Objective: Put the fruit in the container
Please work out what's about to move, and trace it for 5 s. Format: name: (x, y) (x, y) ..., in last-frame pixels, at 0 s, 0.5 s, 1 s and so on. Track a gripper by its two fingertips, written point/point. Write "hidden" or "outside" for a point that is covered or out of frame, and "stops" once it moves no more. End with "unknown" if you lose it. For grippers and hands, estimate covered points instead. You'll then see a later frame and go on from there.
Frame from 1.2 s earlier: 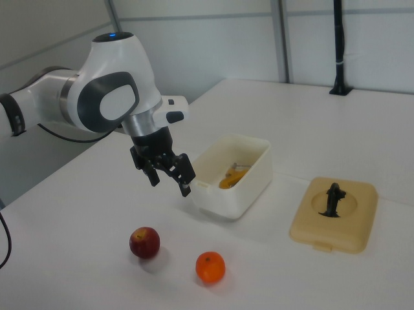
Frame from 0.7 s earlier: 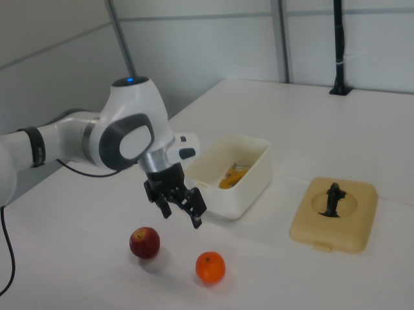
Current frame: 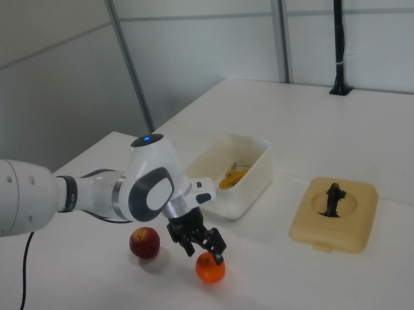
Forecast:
orange: (210, 267) (216, 265) (219, 250) (220, 218) (221, 186) (223, 185) (226, 198) stops
red apple: (145, 243) (145, 243) (145, 243) (145, 243) (145, 243) (145, 243) (145, 243) (143, 244) (142, 244) (148, 239) (154, 229)
gripper: (221, 262)/(194, 255) (227, 274)/(205, 268) (230, 241)/(211, 232) (220, 188)/(204, 174) (220, 180)/(210, 164) (224, 178)/(212, 160) (199, 193)/(176, 183) (170, 225)/(147, 217) (156, 243)/(135, 236) (154, 250)/(133, 244) (162, 238)/(144, 232)

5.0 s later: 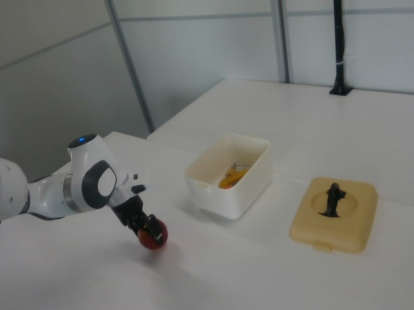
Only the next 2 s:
red apple: (153, 234) (176, 169) (193, 168) (208, 185) (208, 185)
gripper: (161, 241)/(142, 235) (184, 174)/(168, 163) (206, 166)/(192, 152) (211, 166)/(196, 150) (204, 191)/(181, 182)

